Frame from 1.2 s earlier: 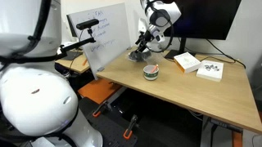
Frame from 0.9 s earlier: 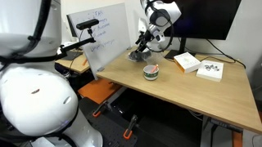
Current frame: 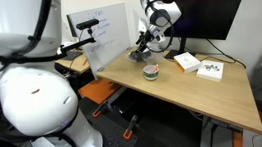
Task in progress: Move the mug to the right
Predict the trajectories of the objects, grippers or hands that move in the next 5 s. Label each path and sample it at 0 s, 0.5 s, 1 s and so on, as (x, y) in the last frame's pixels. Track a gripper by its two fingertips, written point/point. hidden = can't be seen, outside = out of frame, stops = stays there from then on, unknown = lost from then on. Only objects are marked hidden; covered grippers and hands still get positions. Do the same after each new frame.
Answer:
white and green mug with orange marker: (151, 73) (151, 73) (151, 73) (151, 73) (151, 73) (151, 73) (151, 72) (159, 72) (172, 75) (178, 78) (181, 79)
gripper: (136, 53)/(137, 44) (148, 62)/(149, 54) (149, 69)/(152, 63) (151, 73)/(154, 67) (149, 76)/(152, 70) (147, 77)/(149, 74) (149, 75)/(149, 75) (155, 74)/(156, 73) (167, 77)/(167, 77) (172, 80)/(173, 80) (174, 81)/(175, 80)

